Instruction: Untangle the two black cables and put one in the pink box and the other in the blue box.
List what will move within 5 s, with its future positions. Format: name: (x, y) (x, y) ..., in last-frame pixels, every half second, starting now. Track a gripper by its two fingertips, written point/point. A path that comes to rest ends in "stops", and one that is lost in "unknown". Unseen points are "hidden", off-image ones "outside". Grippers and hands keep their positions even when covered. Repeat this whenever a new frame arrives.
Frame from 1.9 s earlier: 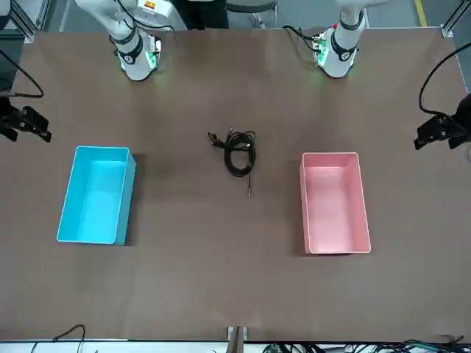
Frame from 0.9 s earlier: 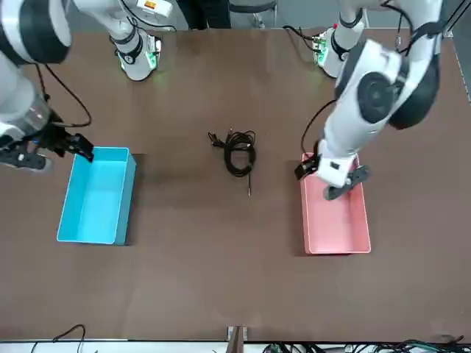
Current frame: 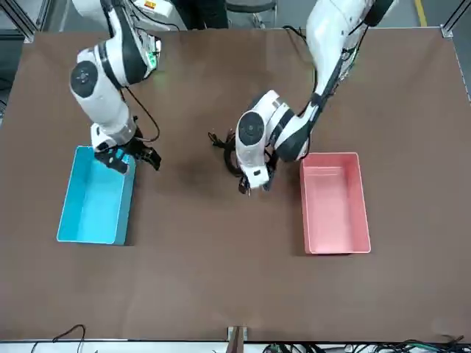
coiled thick black cable: (240, 156) (240, 156) (240, 156) (239, 156) (235, 157) (238, 160) (232, 150) (227, 142) stops
folded thin black cable: (231, 141) (231, 141) (231, 141) (230, 142) (222, 151) (222, 159) (213, 147) (206, 137) stops
left gripper: (128, 171)/(110, 161) (146, 177)/(131, 165) (154, 179)/(138, 167) (158, 178)/(141, 167) (158, 178)/(142, 167) (161, 176)/(147, 163) (162, 172)/(154, 157) (164, 167)/(161, 151) (173, 160)/(170, 145) (178, 154)/(175, 140) (178, 153)/(175, 144)
right gripper: (262, 190)/(267, 170) (252, 180)/(254, 162) (249, 176)/(250, 159) (246, 170)/(246, 162) (246, 167)/(246, 161) (254, 172)/(254, 166) (254, 163)/(254, 157) (254, 155)/(254, 150) stops

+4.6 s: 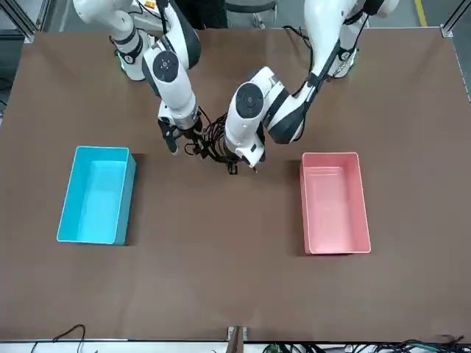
coiled thick black cable: (227, 142) (227, 143) (231, 147) (253, 156) (307, 168) (333, 181) (327, 192) stops
folded thin black cable: (206, 136) (204, 138) (189, 137) (141, 134) (84, 154) (75, 181) (86, 197) (89, 207) (102, 209) stops
left gripper: (179, 153)/(176, 140) (177, 153)/(175, 146) (157, 160)/(153, 152) (103, 175)/(97, 169) (43, 197)/(36, 192) (38, 221)/(31, 217) (57, 237)/(51, 233) (63, 244)/(50, 235) (68, 247)/(50, 237) (50, 224)/(33, 216) (26, 194)/(13, 190)
right gripper: (255, 157)/(255, 151) (257, 157)/(257, 152) (260, 163)/(260, 157) (281, 180)/(281, 174) (338, 201)/(338, 195) (361, 213)/(361, 207) (361, 218)/(361, 212) (386, 212)/(394, 190) (416, 180)/(439, 163) (416, 167)/(447, 157) (409, 160)/(444, 156)

